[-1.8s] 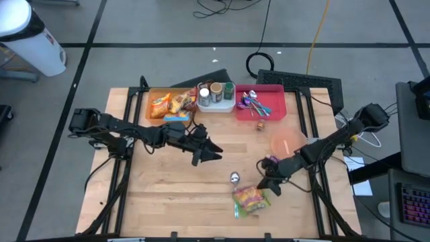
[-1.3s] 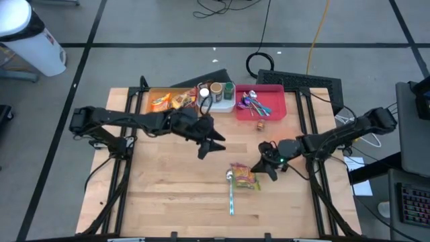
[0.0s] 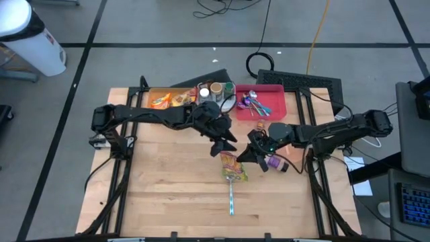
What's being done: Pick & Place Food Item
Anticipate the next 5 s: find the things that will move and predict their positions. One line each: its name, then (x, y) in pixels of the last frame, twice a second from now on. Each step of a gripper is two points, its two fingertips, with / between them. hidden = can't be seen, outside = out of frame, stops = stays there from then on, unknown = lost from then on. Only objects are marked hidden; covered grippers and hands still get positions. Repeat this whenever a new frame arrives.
colorful snack packet: (234, 167) (233, 166) (233, 166) (233, 166) (232, 166) (232, 163) (234, 158) (228, 139) (212, 110) (192, 108) (173, 106)
robot's left gripper: (237, 143)/(236, 151) (238, 146)/(236, 154) (235, 150)/(233, 158) (235, 151)/(233, 159) (234, 154)/(234, 156) (234, 155)/(234, 155) (234, 151)/(234, 151) (234, 136)/(234, 136) (208, 97)/(208, 97) (185, 89)/(185, 89) (170, 92)/(170, 92)
robot's right gripper: (236, 161)/(236, 161) (236, 158)/(236, 158) (236, 159)/(236, 159) (235, 157)/(235, 157) (235, 157)/(235, 157) (235, 157)/(235, 157) (237, 152)/(236, 148) (242, 133)/(241, 127) (243, 124)/(243, 118) stops

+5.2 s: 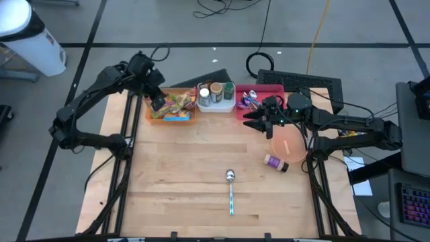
robot's left gripper: (166, 96)/(166, 96) (167, 96)/(167, 96) (169, 101)/(169, 101) (168, 100)/(169, 101) (163, 89)/(169, 95) (169, 73)/(175, 79) (180, 68)/(186, 73) (203, 92)/(204, 100) (208, 113)/(209, 123) (209, 112)/(210, 123) (214, 118)/(215, 128)
robot's right gripper: (243, 122)/(243, 116) (243, 122)/(243, 116) (243, 123)/(243, 117) (243, 123)/(243, 117) (243, 123)/(243, 117) (243, 123)/(243, 117) (243, 123)/(243, 117) (243, 132)/(242, 126) (249, 163)/(248, 155) (268, 170)/(266, 160) (265, 166)/(264, 154)

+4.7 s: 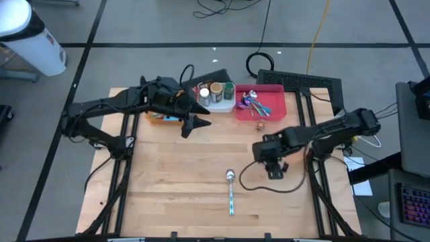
purple-labelled spice bottle: (276, 163) (276, 163) (276, 163) (277, 164) (278, 168) (277, 171) stops
robot's left gripper: (210, 114)/(211, 124) (215, 120)/(215, 130) (215, 120)/(216, 130) (215, 119)/(216, 130) (215, 119)/(216, 130) (215, 119)/(216, 130) (215, 119)/(216, 130) (215, 119)/(216, 130) (215, 121)/(215, 131) (215, 122)/(216, 133) (215, 126)/(216, 136)
robot's right gripper: (267, 168)/(265, 158) (267, 167)/(265, 154) (272, 164)/(272, 152) (269, 167)/(269, 155) (267, 167)/(267, 160) (264, 169)/(264, 161) (258, 167)/(257, 158) (264, 157)/(257, 149) (260, 150)/(258, 139) (259, 159)/(265, 155) (276, 174)/(283, 169)

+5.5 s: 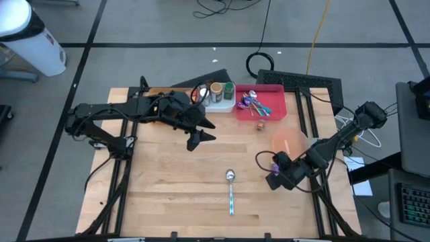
robot's left gripper: (215, 128)/(216, 138) (215, 126)/(214, 137) (216, 120)/(215, 131) (217, 113)/(217, 123) (216, 112)/(217, 122) (216, 112)/(217, 122) (217, 112)/(217, 122) (217, 112)/(217, 122) (217, 109)/(219, 119) (218, 105)/(221, 114) (219, 107)/(222, 116)
robot's right gripper: (269, 182)/(277, 178) (265, 185)/(274, 182) (269, 185)/(278, 179) (272, 183)/(285, 175) (268, 185)/(280, 177) (269, 184)/(283, 180) (270, 187)/(284, 181) (262, 175)/(272, 165) (264, 170)/(263, 154) (267, 168)/(263, 151) (273, 172)/(268, 156)

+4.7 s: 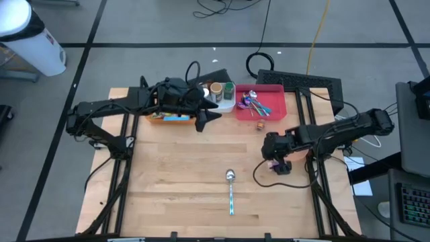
purple-labelled spice bottle: (279, 165) (279, 165) (279, 166) (279, 166) (271, 166) (262, 158) (253, 137) (240, 121) (227, 105) (224, 101) (224, 101)
robot's left gripper: (218, 106)/(222, 115) (218, 106)/(222, 115) (218, 106)/(222, 115) (218, 107)/(222, 115) (218, 109)/(221, 118) (219, 112)/(221, 122) (208, 100)/(209, 111) (208, 106)/(206, 116) (218, 105)/(216, 115) (220, 95)/(221, 105) (230, 101)/(228, 110)
robot's right gripper: (270, 169)/(266, 152) (273, 172)/(268, 156) (271, 174)/(268, 158) (271, 172)/(269, 160) (268, 171)/(267, 163) (251, 163)/(250, 154) (241, 137)/(243, 128) (218, 102)/(222, 93) (214, 100)/(218, 92) stops

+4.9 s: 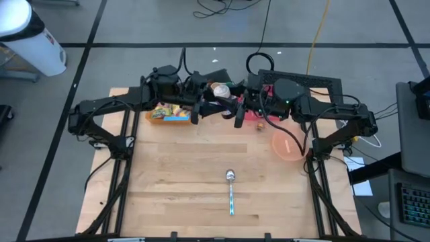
purple-labelled spice bottle: (224, 101) (225, 101) (225, 101) (225, 101) (225, 101) (226, 101) (222, 91) (217, 78) (212, 65) (222, 72) (223, 73)
robot's left gripper: (229, 100)/(228, 109) (230, 100)/(228, 109) (230, 100)/(228, 109) (230, 100)/(228, 109) (230, 101)/(228, 109) (230, 100)/(229, 108) (229, 96)/(227, 104) (221, 69)/(218, 78) (218, 62)/(214, 72) (230, 70)/(225, 79) (230, 71)/(225, 80)
robot's right gripper: (215, 99)/(218, 90) (215, 97)/(218, 89) (214, 98)/(218, 89) (214, 98)/(218, 89) (214, 98)/(218, 88) (216, 96)/(220, 85) (229, 90)/(233, 75) (228, 95)/(231, 79) (230, 88)/(232, 73) stops

